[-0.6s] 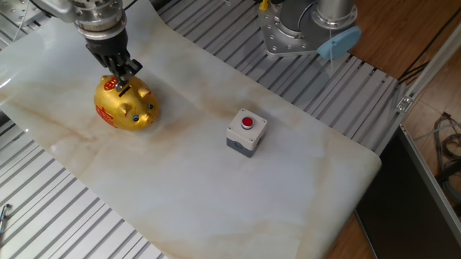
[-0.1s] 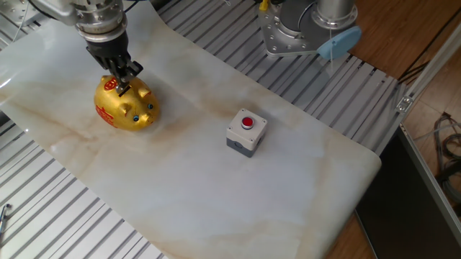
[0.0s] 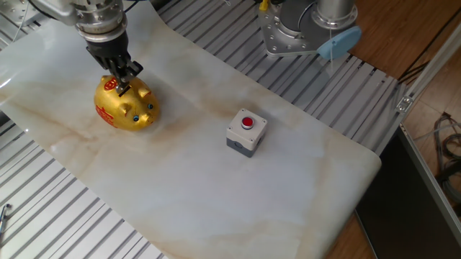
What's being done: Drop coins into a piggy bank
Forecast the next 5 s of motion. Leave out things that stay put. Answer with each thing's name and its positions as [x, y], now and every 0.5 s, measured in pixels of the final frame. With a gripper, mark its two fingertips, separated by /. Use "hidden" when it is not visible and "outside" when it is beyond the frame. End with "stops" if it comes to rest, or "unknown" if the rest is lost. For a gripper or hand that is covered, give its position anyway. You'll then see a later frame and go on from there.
gripper: [125, 84]/[125, 84] [125, 84]/[125, 83] [125, 83]/[125, 83] [126, 84]/[125, 84] [126, 87]/[126, 87] [127, 88]/[127, 88] [131, 88]/[127, 86] [134, 88]/[127, 84] [132, 84]/[131, 84] [145, 80]/[144, 80] [151, 74]/[151, 73]

